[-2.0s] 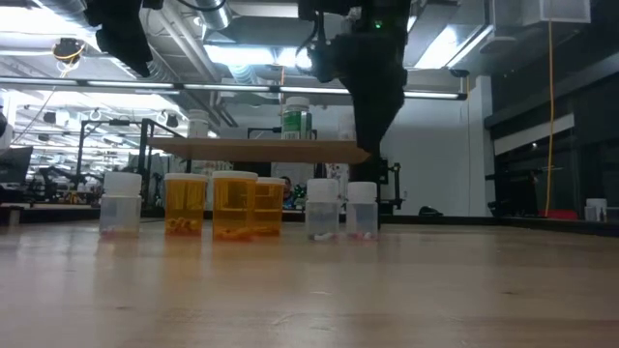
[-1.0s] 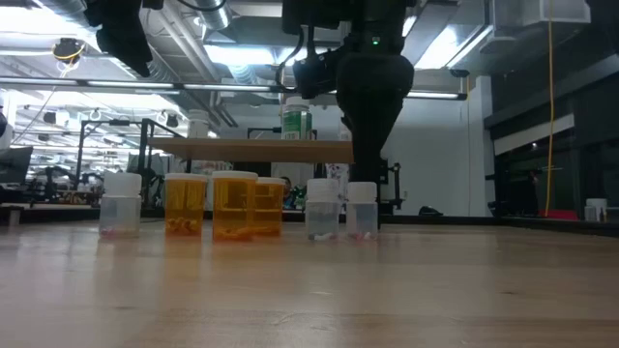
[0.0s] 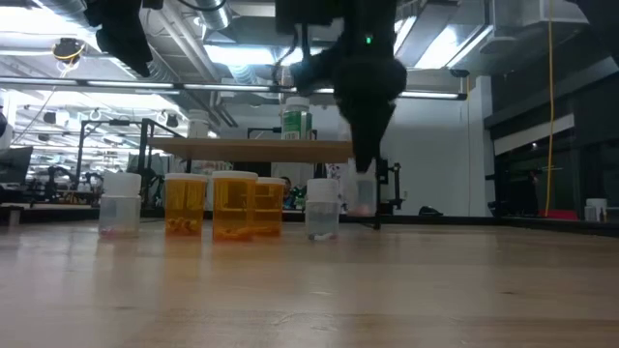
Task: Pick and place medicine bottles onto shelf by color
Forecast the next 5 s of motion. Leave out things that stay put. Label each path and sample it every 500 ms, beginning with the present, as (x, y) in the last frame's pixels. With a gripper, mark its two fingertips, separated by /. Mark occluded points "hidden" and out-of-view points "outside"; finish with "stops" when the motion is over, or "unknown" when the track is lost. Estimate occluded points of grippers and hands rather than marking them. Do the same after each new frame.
clear bottle with red pills: (362, 188) (301, 75) (313, 106) (319, 125) (313, 125) (313, 125) hidden hidden hidden hidden (313, 125)
clear bottle with white pills: (322, 210) (322, 210) (322, 210) (322, 210) (322, 210) (322, 210) (322, 210) (322, 210) (322, 210) (297, 137) (269, 61)
robot's left gripper: (151, 75)/(152, 62) (151, 75)/(152, 62) (152, 75)/(152, 62) (152, 75)/(152, 61) (152, 75)/(152, 62) (151, 75)/(152, 62) (137, 81)/(137, 68) stops
robot's right gripper: (352, 174)/(353, 172) (302, 66)/(306, 67) (314, 104)/(318, 107) (319, 116)/(323, 119) (313, 113)/(321, 119) (306, 75)/(317, 88) (302, 65)/(310, 82) (302, 165)/(313, 170) (301, 193)/(311, 191) (298, 165)/(302, 167) (266, 50)/(270, 50)

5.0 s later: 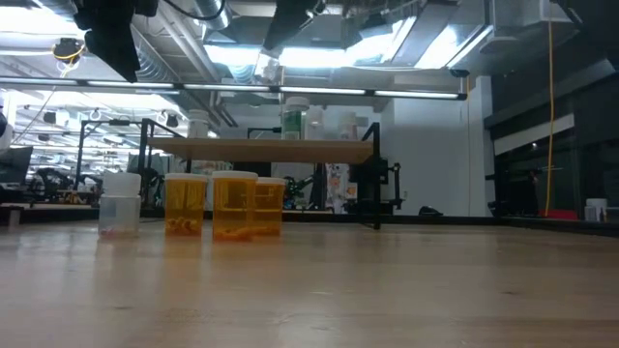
clear bottle with white pills: (269, 61) (288, 104) (293, 123) (289, 124) stops
clear bottle with white cap: (120, 205) (120, 205) (120, 205) (120, 205) (120, 205) (120, 205) (120, 205) (120, 205) (120, 205) (120, 205) (169, 134)
robot's left gripper: (138, 82)/(139, 71) (138, 82)/(140, 71) (141, 80)/(143, 69) (141, 80)/(143, 69) (140, 80)/(142, 69) (133, 85)/(119, 57) (109, 135)/(83, 111) (132, 164)/(110, 150) (139, 176)/(117, 166) (135, 200)/(113, 197) (149, 153)/(142, 151)
robot's right gripper: (266, 50)/(270, 50) (284, 96)/(288, 99) (288, 115)/(293, 118) (279, 101)/(290, 107) (256, 29)/(261, 53) (335, 73)/(333, 89) (348, 66)/(345, 80) outside/(388, 21) (422, 50)/(422, 73) (410, 88)/(411, 115) (407, 90)/(409, 117)

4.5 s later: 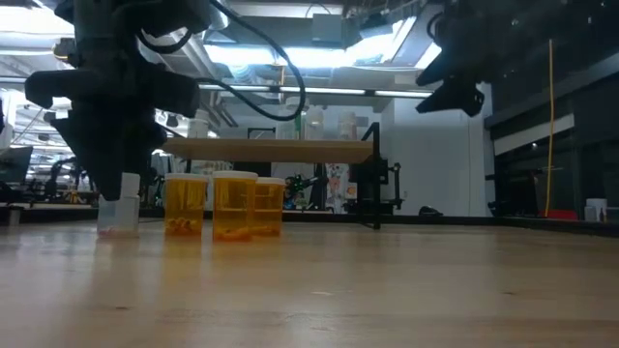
clear bottle with white cap: (120, 205) (169, 134) (218, 64) (224, 97) (232, 121) (235, 129) stops
robot's left gripper: (135, 200)/(113, 197) (149, 153)/(142, 151) (221, 57)/(221, 56) (217, 85)/(220, 83) (232, 128)/(236, 126) (237, 122)/(242, 120) (238, 122)/(243, 120) (240, 101)/(245, 98) (201, 74)/(200, 65) (129, 59)/(125, 47) (121, 63)/(116, 51)
robot's right gripper: (410, 88)/(411, 115) (407, 90)/(409, 117) (404, 94)/(408, 118) (401, 90)/(405, 115) (401, 90)/(405, 115) (402, 91)/(406, 115) (402, 91)/(406, 115) (402, 91)/(406, 115) (399, 86)/(404, 113) (344, 41)/(348, 76) (285, 124)/(294, 136)

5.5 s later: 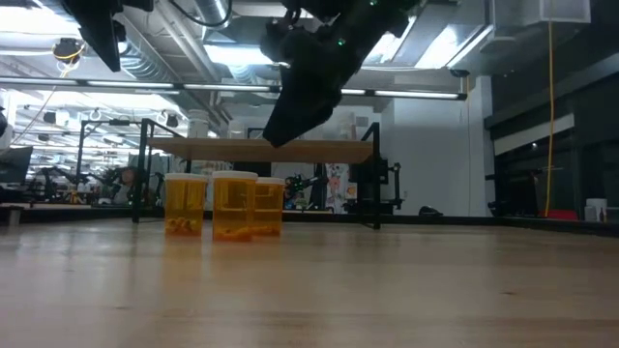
amber pill bottle: (266, 207) (266, 207) (266, 207) (266, 207) (266, 207) (260, 188) (233, 97) (250, 98) (259, 117) (260, 122) (260, 124)
robot's left gripper: (120, 71)/(115, 61) (122, 70)/(117, 60) (123, 71)/(119, 62) (124, 71)/(120, 62) (124, 71)/(120, 62) (125, 71)/(121, 61) (125, 71)/(121, 62) (132, 69)/(128, 60) stops
robot's right gripper: (258, 139)/(268, 147) (251, 143)/(261, 153) (254, 157)/(265, 162) (249, 192)/(261, 192) (247, 191)/(258, 191) (249, 187)/(260, 187) (215, 74)/(226, 77) (245, 90)/(254, 94) (253, 109)/(262, 112) (252, 111)/(263, 114) (252, 71)/(265, 77)

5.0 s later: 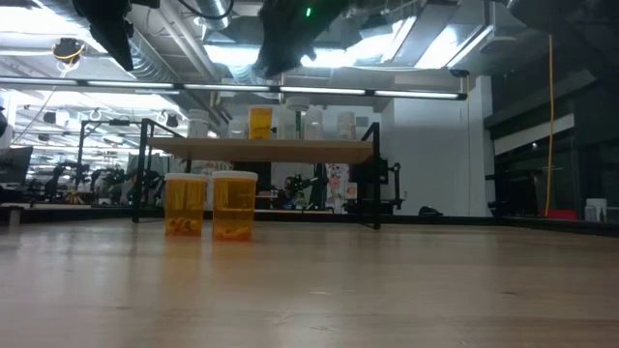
robot's left gripper: (133, 70)/(130, 62) (133, 70)/(131, 62) (133, 70)/(131, 62) (134, 70)/(131, 62) (134, 70)/(131, 62) (138, 69)/(136, 61) (140, 68)/(137, 60) (151, 63)/(149, 54) (167, 56)/(158, 41) (163, 57)/(144, 40) (167, 108)/(146, 98)
robot's right gripper: (252, 71)/(265, 77) (350, 61)/(348, 76) (379, 22)/(370, 46) outside/(438, 32) (503, 32)/(480, 62) (493, 73)/(477, 99) stops

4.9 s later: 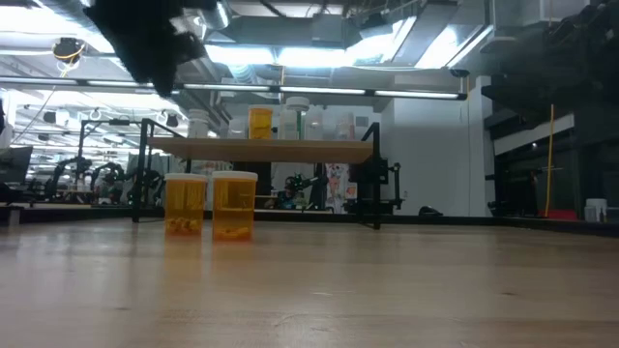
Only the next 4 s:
robot's left gripper: (164, 95)/(144, 84) (176, 142)/(156, 137) (205, 139)/(187, 134) (223, 128)/(203, 121) (226, 127)/(208, 119) (232, 146)/(213, 140) (250, 156)/(226, 150) (247, 173)/(224, 170) (245, 190)/(223, 190)

